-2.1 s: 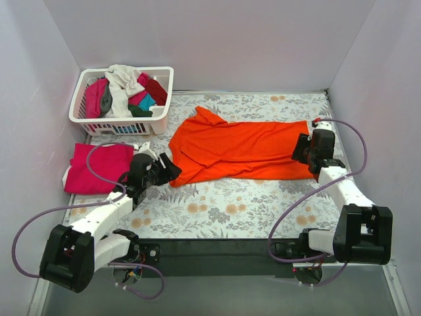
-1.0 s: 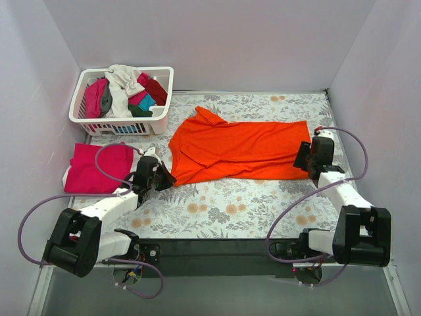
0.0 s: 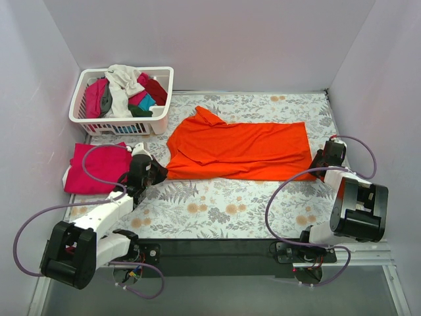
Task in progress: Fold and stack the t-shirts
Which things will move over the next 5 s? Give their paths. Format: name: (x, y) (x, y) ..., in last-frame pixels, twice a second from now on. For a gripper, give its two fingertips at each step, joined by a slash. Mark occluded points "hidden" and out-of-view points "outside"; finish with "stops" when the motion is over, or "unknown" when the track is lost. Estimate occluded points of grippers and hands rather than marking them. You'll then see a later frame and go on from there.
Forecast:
orange t-shirt: (236, 149) (238, 153) (239, 157) stops
robot's left gripper: (165, 170)/(167, 169) (162, 171)/(165, 170) (152, 177)/(167, 168) (176, 160)/(191, 154) (188, 165)/(200, 161) (194, 163)/(197, 162) (204, 148)/(207, 147) (200, 150)/(211, 146) (202, 158)/(213, 155) (199, 160)/(209, 158) (205, 161)/(208, 161)
robot's right gripper: (312, 170)/(318, 173) (316, 174)/(318, 175) (317, 173)/(328, 178) (309, 158)/(321, 162) (304, 157)/(315, 160) (304, 157)/(315, 160) (303, 157)/(314, 160) (300, 159)/(311, 163) stops

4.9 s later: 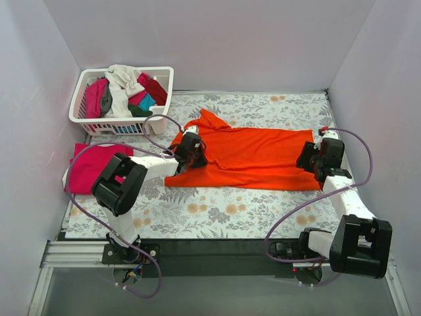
orange t-shirt: (241, 157) (241, 157) (241, 157) (241, 157) (238, 158) (234, 160) (232, 161) (231, 163) stops
robot's left gripper: (205, 161)/(208, 161) (211, 152)/(214, 151) (216, 152)/(221, 151) (204, 152)/(220, 149) (197, 162)/(213, 158) (190, 168)/(205, 163) (181, 171)/(197, 166) (180, 151)/(197, 147) (184, 125)/(199, 119) (188, 126)/(202, 122) (188, 123)/(199, 119)
robot's right gripper: (298, 160)/(309, 163) (298, 160)/(308, 163) (297, 160)/(308, 163) (295, 165)/(306, 168) (289, 169)/(300, 171) (285, 172)/(296, 173) (283, 172)/(294, 173) (281, 176)/(293, 176) (283, 172)/(296, 172) (286, 160)/(300, 161) (285, 160)/(299, 160)

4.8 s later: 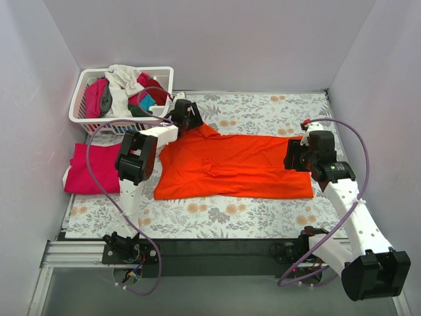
robot's left gripper: (187, 125)/(200, 120) (190, 122)/(197, 120) (185, 120)/(192, 118) (188, 119)/(191, 118) (187, 119)/(190, 118) (184, 119)/(186, 118) (185, 120)/(187, 119) (184, 121)/(186, 121) (184, 121)/(186, 120) (184, 121)/(186, 120) (183, 126)/(186, 125)
robot's right gripper: (285, 161)/(299, 161) (284, 160)/(298, 160) (282, 160)/(296, 161) (280, 161)/(294, 161) (279, 156)/(293, 156) (280, 139)/(293, 140) (277, 133)/(289, 134) (273, 135)/(284, 136) (269, 129)/(280, 129) (279, 125)/(291, 126) (289, 129)/(301, 131)

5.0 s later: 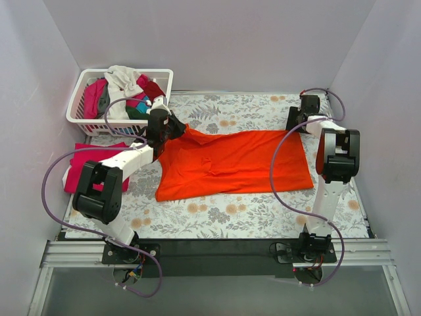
orange t-shirt: (232, 163) (232, 163) (232, 163) (233, 167) (233, 171) stops
robot's left gripper: (183, 126)/(186, 125) (184, 127)/(186, 126) (184, 127)/(186, 126) (182, 136)/(184, 135) (177, 153)/(179, 151) (176, 162)/(178, 161) (174, 176)/(184, 170) (170, 171)/(184, 163) (166, 156)/(181, 149) (166, 155)/(174, 151) (167, 154)/(170, 152)
robot's right gripper: (289, 129)/(301, 131) (291, 129)/(301, 130) (293, 131)/(295, 131) (294, 137)/(296, 137) (297, 146)/(299, 146) (299, 149)/(301, 150) (299, 158)/(307, 159) (295, 157)/(306, 158) (293, 154)/(303, 155) (298, 157)/(308, 159) (301, 161)/(302, 161)

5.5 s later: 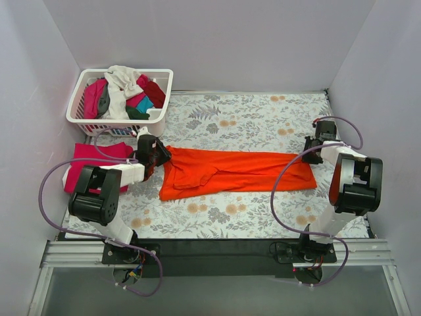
robot's left gripper: (165, 156)/(170, 153) (170, 146)/(182, 141) (175, 157)/(186, 152) (176, 164)/(188, 159) (177, 164)/(188, 159) (177, 165)/(189, 160) (177, 165)/(189, 160) (177, 165)/(188, 160) (175, 165)/(188, 160) (185, 149)/(197, 144) (196, 128)/(207, 124)
robot's right gripper: (303, 161)/(307, 161) (280, 151)/(290, 151) (218, 172)/(226, 168) (202, 186)/(210, 181) (199, 183)/(206, 179) (203, 177)/(205, 176) (208, 186)/(209, 185) (210, 182)/(218, 176) (256, 159)/(266, 157) (263, 165)/(273, 164) (258, 175)/(267, 174)

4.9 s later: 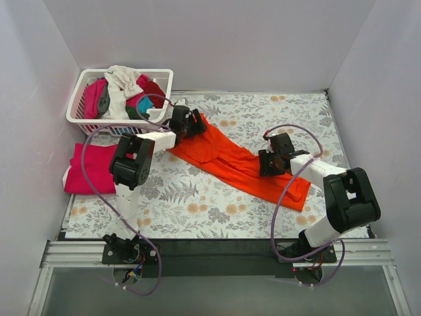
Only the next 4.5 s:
orange t-shirt: (239, 165) (230, 167) (226, 172) (227, 172) (227, 172) (228, 171) (229, 171) (234, 169) (240, 163) (241, 158)
robot's left gripper: (194, 131)/(206, 127) (199, 123)/(210, 119) (196, 113)/(209, 110) (186, 143)/(199, 139) (183, 148)/(197, 143) (184, 148)/(197, 144) (190, 141)/(203, 137) (204, 133)/(217, 131) (211, 125)/(224, 124) (209, 131)/(222, 129)
robot's right gripper: (260, 174)/(269, 173) (236, 187)/(245, 184) (227, 160)/(237, 157) (225, 133)/(234, 131) (222, 130)/(230, 127) (219, 131)/(225, 129) (221, 133)/(222, 132) (241, 133)/(242, 133) (252, 124)/(253, 124) (250, 120)/(256, 120)

